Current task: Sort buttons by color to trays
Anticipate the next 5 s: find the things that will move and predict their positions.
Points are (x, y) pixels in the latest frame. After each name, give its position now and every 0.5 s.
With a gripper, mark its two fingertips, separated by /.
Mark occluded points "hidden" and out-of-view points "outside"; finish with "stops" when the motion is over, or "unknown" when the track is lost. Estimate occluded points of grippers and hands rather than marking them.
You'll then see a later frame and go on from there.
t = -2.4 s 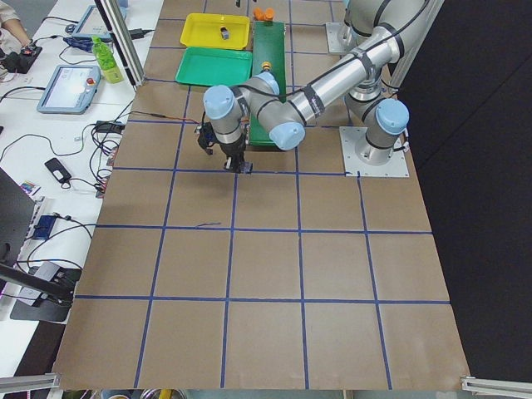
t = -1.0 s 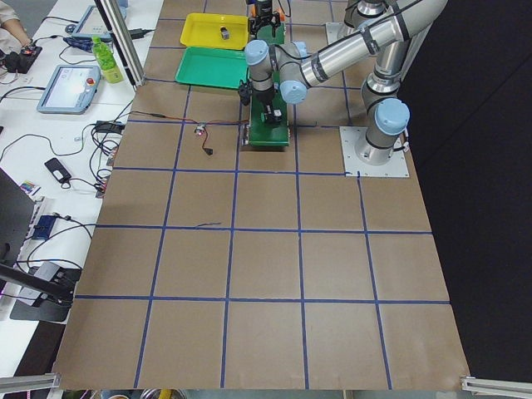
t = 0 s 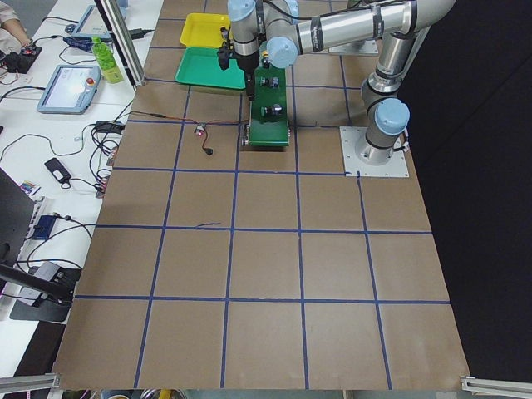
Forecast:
green push button: (272, 111) (272, 108) (272, 105) (272, 102) (271, 99) (271, 97) (271, 94) (271, 92) (271, 89) (271, 86) (271, 83)
green push button: (269, 82) (269, 80) (269, 78) (269, 75) (269, 73) (269, 70) (269, 68) (269, 66) (269, 64) (269, 62) (269, 59)
yellow push button: (265, 58) hidden hidden hidden hidden (222, 32) (217, 35) stops
robot's left gripper: (252, 100)/(252, 84) (252, 80)/(253, 63) (255, 77)/(256, 61) (259, 77)/(260, 61) (259, 77)/(260, 60) (258, 75)/(260, 59) (258, 73)/(260, 56) (258, 68)/(259, 51) (260, 64)/(259, 47) (250, 68)/(250, 50) (250, 72)/(251, 54)
robot's right gripper: (260, 57)/(277, 52) (260, 59)/(276, 54) (264, 60)/(270, 58) (250, 46)/(256, 44) (228, 30)/(234, 28) (216, 34)/(221, 32) (211, 35)/(223, 30) (223, 11)/(238, 5) (244, 2)/outside (250, 26)/(256, 16) (256, 46)/(260, 35)

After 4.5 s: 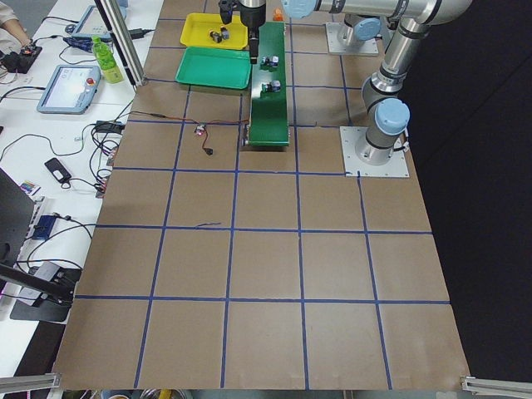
green push button: (271, 86) (271, 83) (272, 80) (272, 77) (271, 74) (271, 72) (271, 69) (271, 67) (271, 64) (271, 61) (271, 58)
green push button: (269, 62) (269, 59) (269, 56) (269, 53) (269, 50) (254, 51) (224, 57) (218, 58) stops
robot's left gripper: (250, 68)/(250, 51) (250, 72)/(251, 54) (253, 64)/(254, 47) (260, 67)/(261, 49) (261, 70)/(262, 53) (263, 66)/(264, 49) (262, 64)/(263, 47) stops
robot's right gripper: (250, 26)/(256, 16) (256, 46)/(260, 36) (260, 52)/(264, 42) (262, 57)/(266, 47) (264, 56)/(266, 52) (244, 45)/(246, 41) (217, 53)/(220, 48) (229, 35)/(235, 26) (260, 27)/(265, 18) (261, 38)/(265, 29) (265, 53)/(267, 42)

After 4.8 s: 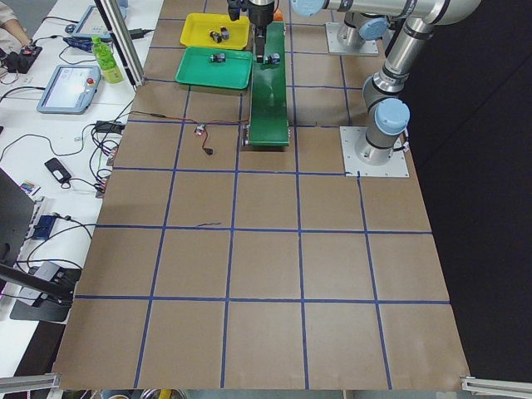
green push button: (271, 59) (270, 56) (269, 54) (269, 51) (242, 59) (212, 69) stops
robot's right gripper: (262, 49)/(265, 39) (271, 58)/(273, 47) (274, 60)/(275, 51) (265, 50)/(267, 45) (236, 46)/(237, 41) (213, 65)/(215, 60) (213, 58)/(218, 47) (240, 16)/(244, 5) (263, 1)/outside outside outside

